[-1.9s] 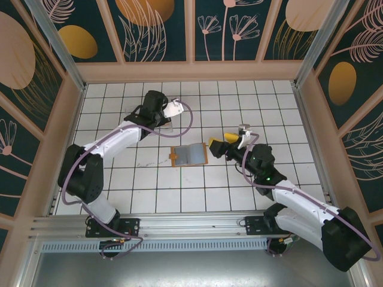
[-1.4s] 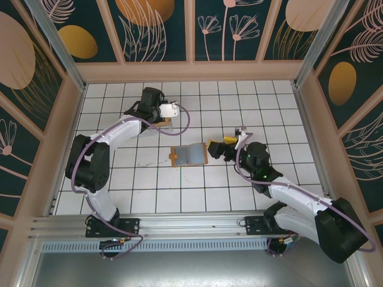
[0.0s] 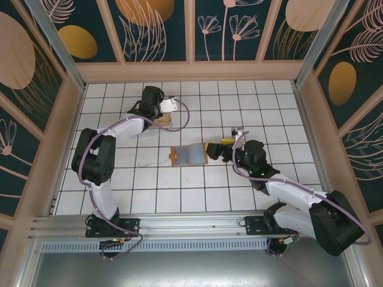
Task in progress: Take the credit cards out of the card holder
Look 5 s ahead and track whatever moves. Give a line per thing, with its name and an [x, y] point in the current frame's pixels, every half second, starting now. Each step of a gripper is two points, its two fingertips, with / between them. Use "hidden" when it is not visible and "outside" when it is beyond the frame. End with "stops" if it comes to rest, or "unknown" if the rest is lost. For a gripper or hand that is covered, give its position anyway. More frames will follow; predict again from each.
robot's left gripper: [157, 94]/[159, 101] [149, 82]/[159, 95] [128, 94]/[151, 96] [151, 140]/[159, 137] [171, 154]/[177, 152] [178, 155]/[182, 153] [176, 156]/[181, 154] [177, 156]/[182, 154] [180, 156]/[186, 154] [177, 156]/[183, 154] [175, 158]/[181, 157]
robot's right gripper: [207, 142]/[221, 138] [205, 143]/[220, 139] [200, 145]/[213, 142] [199, 152]/[202, 151] [199, 153]/[202, 153] stops

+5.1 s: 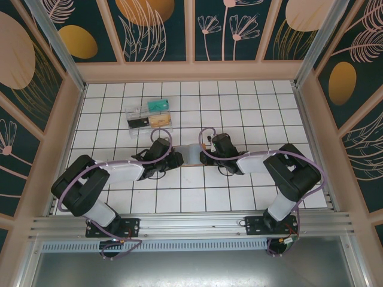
robot's left gripper: [175, 158]/[182, 157] [180, 157]/[190, 154] [185, 152]/[196, 149] [196, 153]/[206, 152] [182, 149]/[182, 149] [175, 154]/[175, 154] stops
robot's right gripper: [200, 155]/[204, 154] [200, 154]/[203, 154] [200, 154]/[203, 154] [209, 152]/[213, 152] [197, 148]/[200, 148] [185, 151]/[187, 151] [185, 154]/[188, 154] [185, 154]/[188, 154] [186, 154]/[186, 154] [191, 154]/[191, 154] [193, 153]/[193, 153]

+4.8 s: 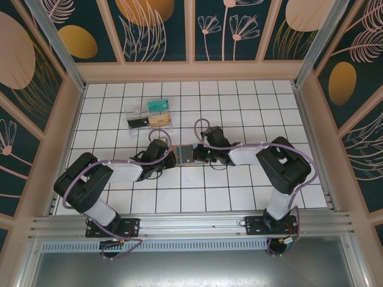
black credit card: [187, 154] [185, 154] [185, 155] [186, 154] [187, 154] [187, 153] [187, 153] [191, 153] [201, 153] [203, 145] [196, 141]
robot's left gripper: [174, 156]/[175, 156] [173, 156]/[177, 155] [175, 154]/[178, 154] [177, 153]/[177, 153] [177, 153]/[177, 153] [177, 153]/[177, 152] [177, 153]/[177, 153] [177, 152]/[178, 152] [177, 152]/[178, 152] [171, 151]/[181, 149] [175, 140]/[182, 139]
robot's right gripper: [193, 153]/[193, 153] [191, 153]/[192, 153] [190, 154]/[190, 154] [192, 153]/[192, 153] [194, 153]/[195, 153] [192, 152]/[194, 153] [191, 152]/[191, 153] [196, 152]/[196, 152] [206, 152]/[206, 152] [208, 144]/[208, 144] [202, 141]/[202, 141]

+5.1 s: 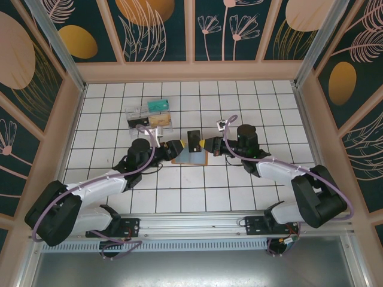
black credit card: [194, 141] [191, 140] [190, 141] [184, 140] [166, 138] [152, 146] [147, 139] [142, 133] [138, 127] [138, 125] [138, 123]
robot's left gripper: [178, 141]/[184, 139] [184, 142]/[188, 142] [186, 141]/[187, 141] [181, 140]/[181, 140] [164, 136]/[164, 136] [150, 135]/[150, 135] [142, 126]/[142, 126] [137, 122]/[137, 122] [136, 122]/[136, 122] [135, 118]/[136, 123] [133, 111]/[135, 118]
robot's right gripper: [200, 141]/[200, 141] [198, 140]/[198, 140] [197, 141]/[197, 141] [196, 143]/[204, 137] [201, 146]/[211, 139] [205, 144]/[216, 137] stops

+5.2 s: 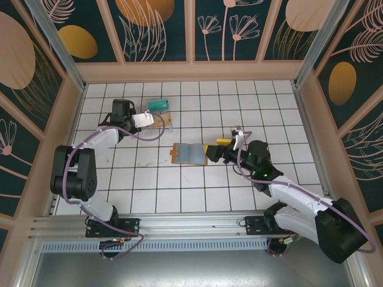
robot's left gripper: [134, 111]/[137, 122] [132, 111]/[136, 122] [129, 98]/[139, 117] [107, 90]/[131, 96] [120, 121]/[134, 116] [153, 142]/[160, 139] [173, 152]/[180, 150] [176, 152]/[182, 150] [175, 153]/[182, 151] [174, 154]/[182, 152] [177, 155]/[185, 153]
robot's right gripper: [205, 145]/[217, 138] [204, 145]/[217, 139] [204, 145]/[217, 139] [204, 145]/[216, 139] [201, 149]/[211, 146] [203, 154]/[207, 154] stops

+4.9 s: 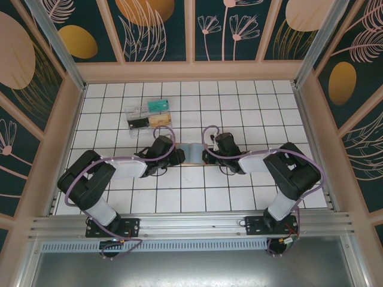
orange card holder: [190, 154] [190, 153] [191, 153] [194, 152] [199, 151] stops
robot's left gripper: [176, 154]/[184, 153] [179, 154]/[190, 153] [184, 155]/[194, 153] [190, 152]/[199, 150] [201, 149]/[211, 148] [208, 151]/[217, 151] [208, 150]/[216, 149] [206, 146]/[214, 145] [188, 149]/[188, 149] [187, 150]/[188, 150] [187, 152]/[187, 152]
robot's right gripper: [203, 153]/[204, 153] [202, 153]/[204, 153] [202, 153]/[204, 153] [207, 152]/[208, 152] [215, 150]/[217, 150] [224, 146]/[227, 147] [226, 145]/[229, 146] [224, 145]/[227, 146] [199, 139]/[200, 139] [196, 149]/[198, 149] [197, 150]/[200, 151]

